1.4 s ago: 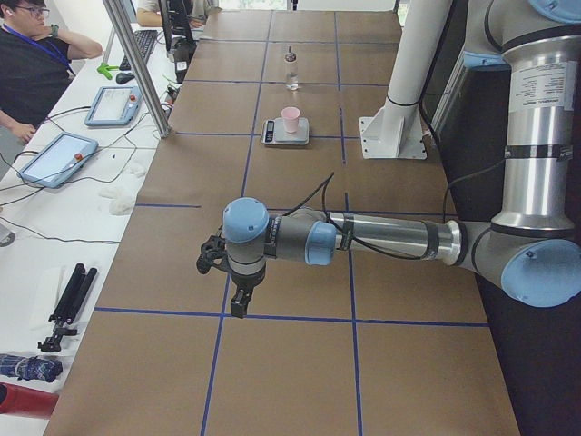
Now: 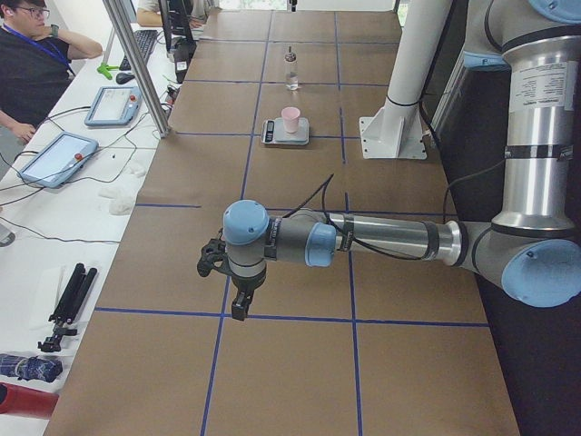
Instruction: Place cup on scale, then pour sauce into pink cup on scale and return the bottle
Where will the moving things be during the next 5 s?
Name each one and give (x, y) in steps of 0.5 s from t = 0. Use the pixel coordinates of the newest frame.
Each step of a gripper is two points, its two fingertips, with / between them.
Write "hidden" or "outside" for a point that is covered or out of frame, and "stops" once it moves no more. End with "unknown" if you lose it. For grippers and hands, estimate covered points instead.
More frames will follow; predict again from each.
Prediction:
robot's left gripper: (244, 315)/(256, 284) (251, 320)/(263, 288) (253, 322)/(264, 290) (254, 323)/(265, 291) (254, 323)/(265, 291) (254, 323)/(265, 291) stops

